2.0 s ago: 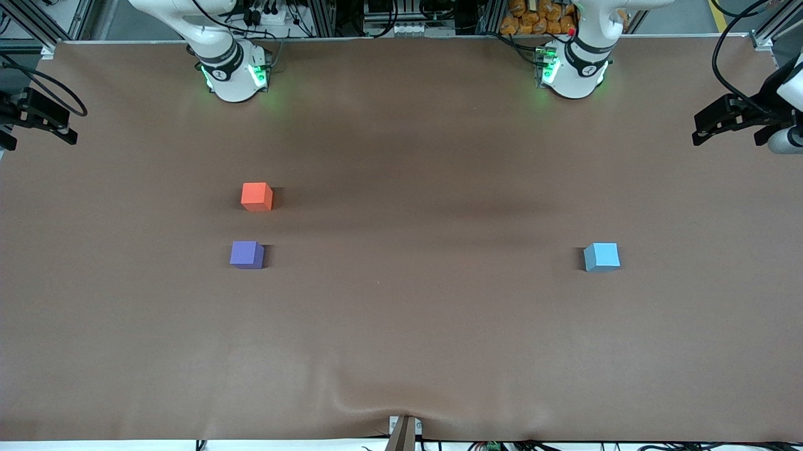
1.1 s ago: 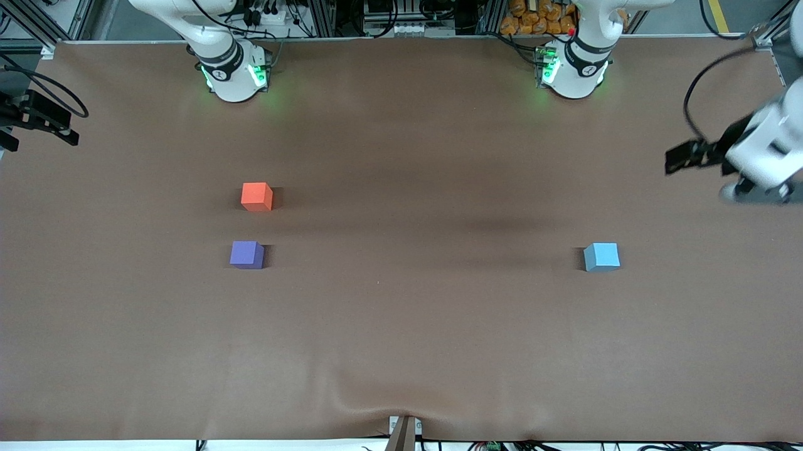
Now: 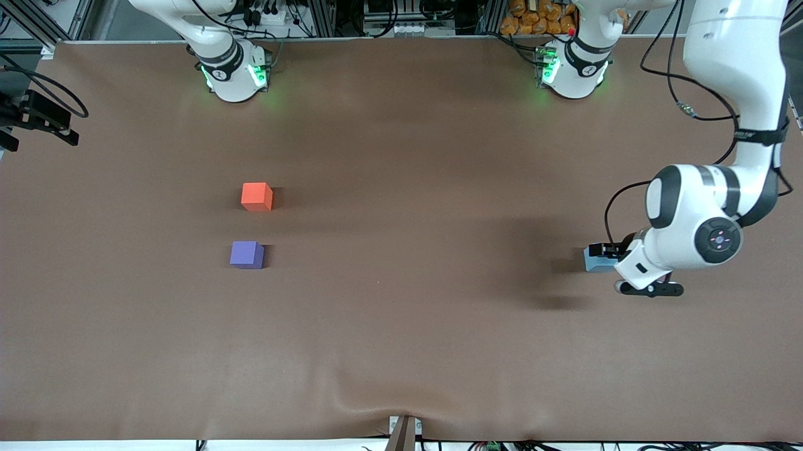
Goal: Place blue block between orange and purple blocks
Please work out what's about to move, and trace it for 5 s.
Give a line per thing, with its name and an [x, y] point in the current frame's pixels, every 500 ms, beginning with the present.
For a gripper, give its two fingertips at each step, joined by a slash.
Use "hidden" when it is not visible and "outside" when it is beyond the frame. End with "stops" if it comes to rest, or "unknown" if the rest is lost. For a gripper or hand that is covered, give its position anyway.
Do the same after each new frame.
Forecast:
blue block: [602, 257] [602, 257] [602, 257] [597, 254] hidden hidden hidden hidden [381, 195] stops
robot's left gripper: [594, 253]/[631, 253] [587, 255]/[621, 255] [589, 256]/[612, 257] [569, 246]/[590, 246] [448, 209]/[469, 207] [379, 194]/[398, 192] [365, 196]/[399, 193] [455, 202]/[496, 196] [564, 213]/[608, 214] [639, 198]/[686, 205] [662, 159]/[715, 162]
robot's right gripper: [20, 147]/[76, 141] [20, 146]/[75, 141] [20, 146]/[75, 141] [19, 146]/[75, 141] [19, 146]/[75, 141] [19, 146]/[75, 141] [19, 147]/[75, 141] [56, 174]/[105, 169] [147, 170]/[189, 161] [231, 181]/[272, 171] [330, 195]/[366, 188]

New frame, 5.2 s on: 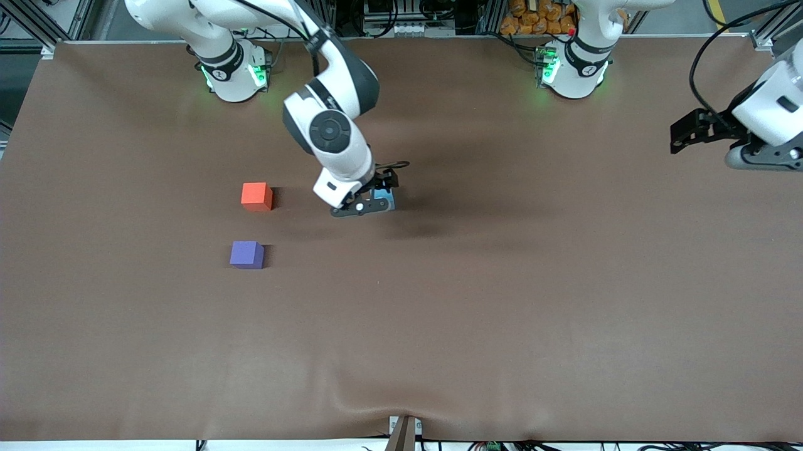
blue block: [381, 198] hidden hidden hidden [331, 223] [301, 223] [245, 222] [239, 222] [243, 222] [248, 222] [251, 222]
robot's left gripper: [675, 149]/[730, 152] [696, 135]/[753, 137] [690, 134]/[747, 137] [691, 134]/[748, 137] [690, 134]/[747, 137] [686, 136]/[742, 140] [684, 137]/[739, 141] stops
robot's right gripper: [352, 195]/[387, 190] [360, 197]/[393, 193] [364, 196]/[395, 192] [370, 194]/[398, 190] [361, 206]/[379, 205] [271, 212]/[292, 214] [232, 217]/[252, 219] [228, 216]/[246, 217] [232, 216]/[250, 217] [237, 217]/[255, 217] [240, 218]/[257, 218]

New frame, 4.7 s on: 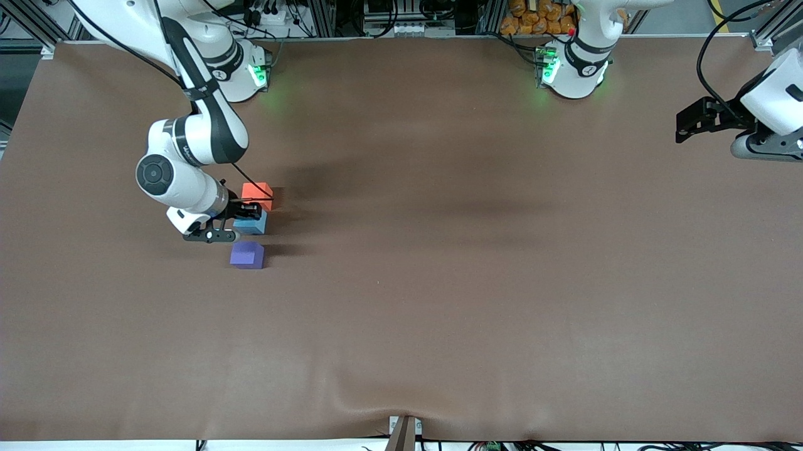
robot's left gripper: [679, 139]/[734, 143] [679, 139]/[734, 143] [679, 139]/[734, 143] [679, 139]/[734, 143] [679, 139]/[734, 143] [679, 139]/[734, 143] [680, 139]/[735, 143] [681, 139]/[736, 143] [682, 140]/[737, 144] [690, 151]/[745, 155] [690, 152]/[745, 155]
robot's right gripper: [239, 216]/[256, 216] [241, 219]/[258, 219] [241, 219]/[258, 219] [242, 221]/[259, 221] [234, 220]/[264, 220] [213, 220]/[246, 220] [167, 209]/[201, 206] [126, 184]/[163, 181] [24, 159]/[73, 159] [3, 155]/[60, 154] [0, 162]/[59, 160]

